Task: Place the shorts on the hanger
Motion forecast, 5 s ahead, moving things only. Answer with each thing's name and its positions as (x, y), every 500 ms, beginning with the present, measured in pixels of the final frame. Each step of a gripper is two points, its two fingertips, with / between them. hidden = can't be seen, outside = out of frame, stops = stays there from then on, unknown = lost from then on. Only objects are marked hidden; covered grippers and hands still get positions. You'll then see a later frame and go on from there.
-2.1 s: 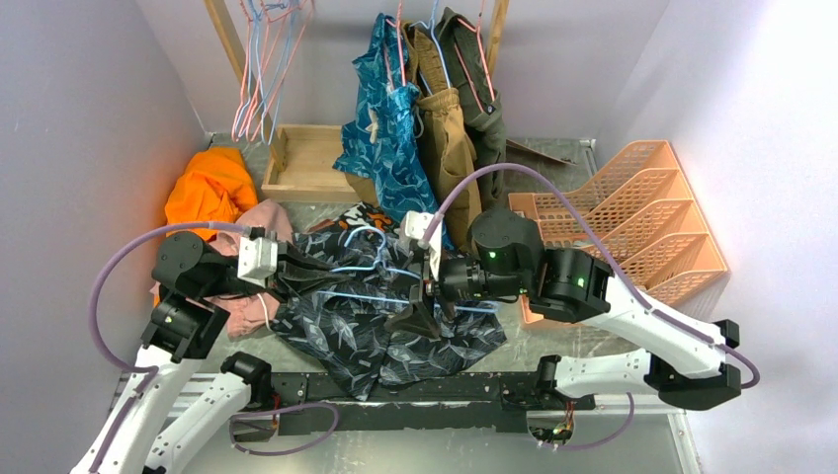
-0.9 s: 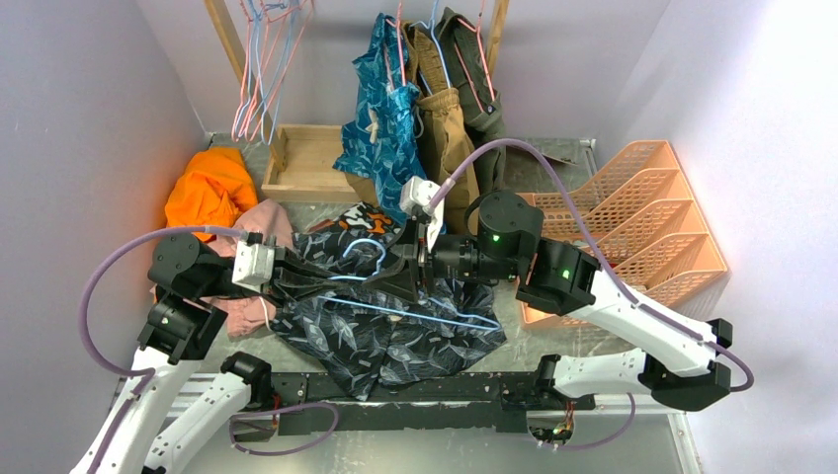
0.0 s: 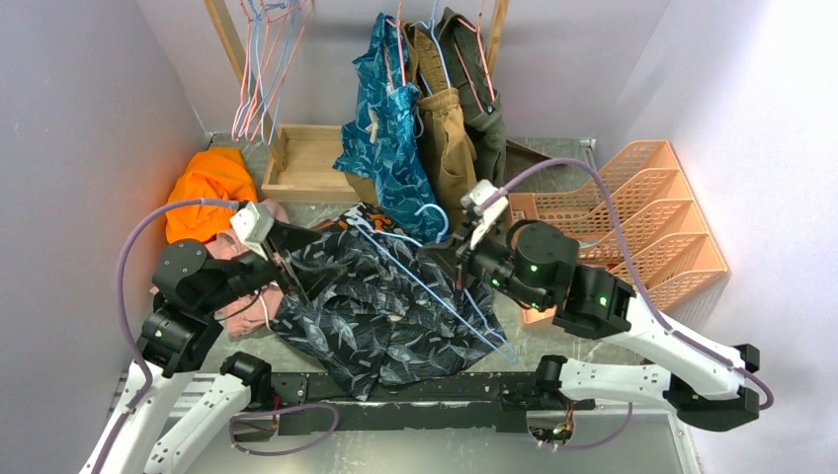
light blue wire hanger: (433, 272) (458, 291) (456, 295) (455, 296) (457, 301) (454, 306) (435, 301) (422, 299) (430, 290) (415, 284) (403, 261)
dark leaf-patterned shorts: (381, 316) (381, 316) (381, 316) (381, 316) (381, 313) (380, 308) (380, 308) (380, 308) (378, 306) (377, 303) (364, 279)
robot's left gripper: (322, 234)/(345, 263) (302, 292)/(333, 282) (303, 311)/(337, 302) (311, 311)/(339, 308) (331, 282)/(331, 282) (335, 250)/(335, 250) (338, 252)/(338, 252) (334, 267)/(334, 267) (341, 249)/(342, 249) (360, 253)/(360, 253) (368, 205)/(368, 205)
robot's right gripper: (422, 246)/(423, 246) (450, 261)/(450, 261) (440, 266)/(441, 266) (438, 268)/(438, 268) (445, 272)/(446, 272) (435, 288)/(435, 287) (417, 275)/(417, 275) (408, 276)/(409, 276) (420, 270)/(420, 270) (391, 262)/(392, 262) (381, 243)/(382, 242)

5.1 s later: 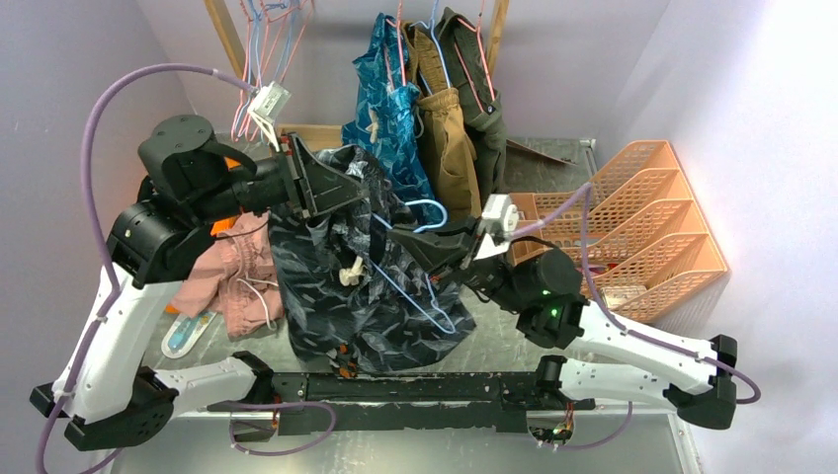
light blue wire hanger: (399, 254) (400, 267) (413, 265) (434, 273) (441, 278) (441, 277) (442, 274) (439, 272) (430, 277) (434, 282) (435, 294)
dark leaf-patterned shorts: (360, 272) (366, 288) (366, 288) (373, 285) (377, 288) (377, 288) (378, 286) (374, 286) (368, 290) (371, 290) (371, 306)
robot's left gripper: (368, 190)/(369, 191) (385, 215)/(393, 218) (334, 198)/(350, 216) (292, 224)/(315, 243) (311, 206)/(338, 237) (328, 207)/(351, 237) (348, 218)/(348, 218) (332, 204)/(332, 205) (353, 190)/(359, 208) (303, 168)/(324, 225) (338, 180)/(341, 247)
robot's right gripper: (391, 228)/(392, 227) (397, 246)/(397, 246) (418, 239)/(418, 239) (454, 249)/(454, 248) (454, 253)/(454, 252) (449, 252)/(449, 252) (450, 251)/(451, 251) (446, 256)/(446, 256) (441, 257)/(441, 256) (448, 257)/(448, 256) (451, 275)/(451, 274)

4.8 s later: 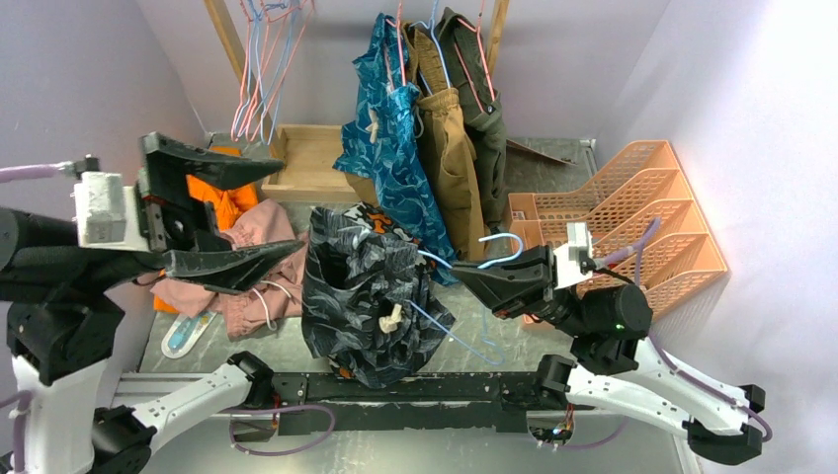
light blue wire hanger: (439, 287) (427, 310) (418, 309) (415, 308) (410, 308) (405, 307) (405, 309) (407, 310) (406, 307) (414, 311) (420, 318)
dark leaf-patterned shorts: (372, 299) (371, 322) stops
robot's left gripper: (287, 162)/(306, 234) (369, 222)/(363, 270) (389, 259)/(381, 297) (380, 265)/(379, 297) (384, 281)/(384, 289) (406, 288)/(404, 297) (408, 300)/(407, 302) (409, 303)/(409, 305) (409, 301)/(409, 303) (414, 295)/(413, 301) (414, 266)/(408, 316)
robot's right gripper: (451, 264)/(451, 264) (444, 287)/(444, 286) (430, 286)/(430, 285) (425, 284)/(425, 283) (417, 283)/(417, 282) (403, 283)/(403, 283) (404, 289)/(405, 288) (416, 273)/(419, 260) (416, 277)/(418, 270) (416, 280)/(416, 280) (424, 283)/(425, 282)

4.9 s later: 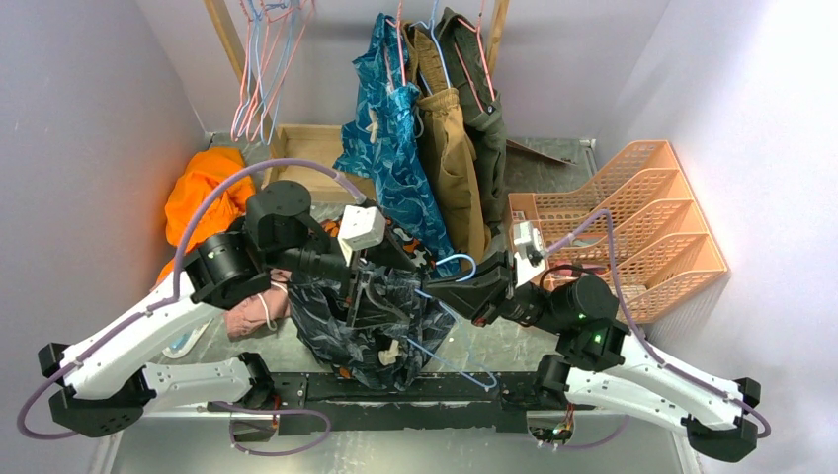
light blue wire hanger: (419, 318) (424, 313) (423, 310) (426, 310) (426, 310) (424, 305) (428, 290) (420, 280) (413, 288) (414, 296) (416, 304)
dark leaf-patterned shorts: (365, 323) (371, 313) (371, 313) (371, 312) (371, 312) (368, 307) (373, 286) (368, 286) (369, 297) (363, 302) (363, 313)
robot's left gripper: (415, 270)/(409, 319) (320, 237)/(329, 294) (316, 253)/(340, 279) (283, 247)/(311, 268) (311, 249)/(328, 261) (313, 240)/(313, 240) (326, 209)/(326, 209) (320, 210)/(320, 211) (360, 202)/(361, 203) (308, 181)/(334, 222) (350, 204)/(364, 260)
robot's right gripper: (425, 284)/(425, 283) (434, 275)/(434, 274) (429, 272)/(429, 271) (432, 271)/(432, 271) (430, 274)/(430, 274) (436, 272)/(436, 271) (448, 261)/(448, 260) (436, 256)/(436, 255) (433, 269)/(433, 269) (433, 269)/(433, 268) (435, 276)/(435, 275)

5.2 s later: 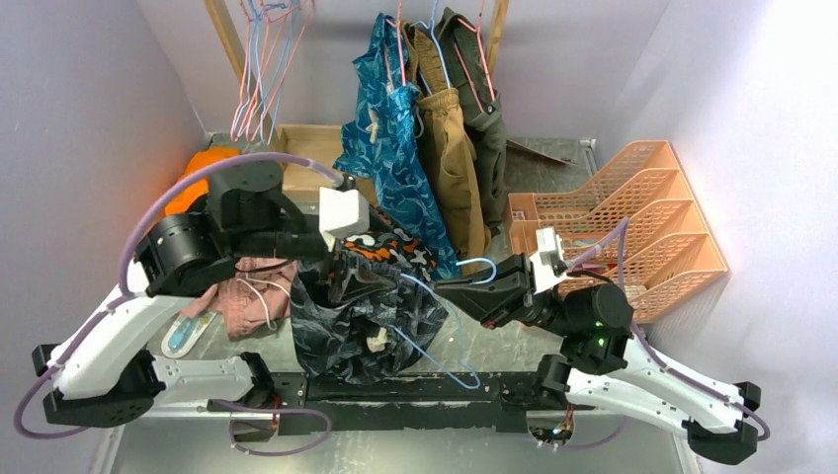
light blue wire hanger: (418, 308) (418, 313) (417, 315) (428, 311) (436, 298) (434, 305) (445, 316) (449, 318) (446, 318) (442, 316) (451, 318)
robot's left gripper: (391, 232)/(394, 284) (378, 246)/(375, 297) (375, 276)/(374, 295) (388, 277)/(386, 295) (396, 290)/(394, 307) (394, 278)/(392, 293) (387, 269)/(386, 299) (348, 286)/(352, 314) (348, 299)/(363, 314) (336, 304)/(360, 314) (289, 301)/(328, 300)
robot's right gripper: (435, 283)/(435, 283) (433, 289)/(433, 288) (426, 293)/(426, 292) (430, 284)/(430, 284) (418, 264)/(418, 263) (407, 288)/(407, 287) (417, 281)/(417, 280) stops

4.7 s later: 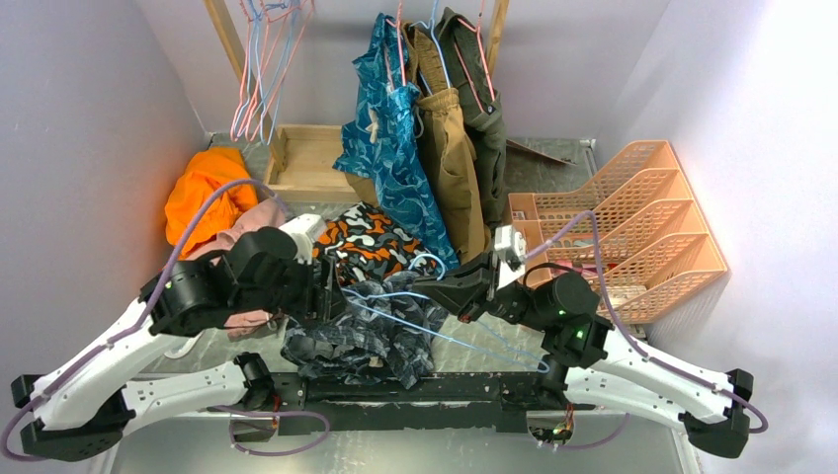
light blue wire hanger: (441, 316) (459, 319) (453, 315) (447, 312) (437, 312) (426, 309) (422, 311) (422, 311) (431, 310) (434, 315) (433, 319)
robot's left gripper: (321, 298)/(348, 306) (280, 316)/(321, 310) (323, 276)/(353, 291) (392, 262)/(392, 312) (412, 298)/(408, 313) (401, 300)/(401, 300) (399, 303)/(399, 303) (398, 301)/(398, 302) (348, 270)/(372, 301) (289, 332)/(326, 322) (285, 352)/(326, 343)
robot's right gripper: (413, 281)/(414, 280) (425, 277)/(425, 276) (426, 278)/(427, 277) (420, 276)/(420, 276) (411, 281)/(411, 281) (420, 281)/(427, 255) (414, 298)/(420, 277) (414, 292)/(415, 288) (426, 285)/(427, 285) (421, 297)/(421, 296) (425, 303)/(425, 302)

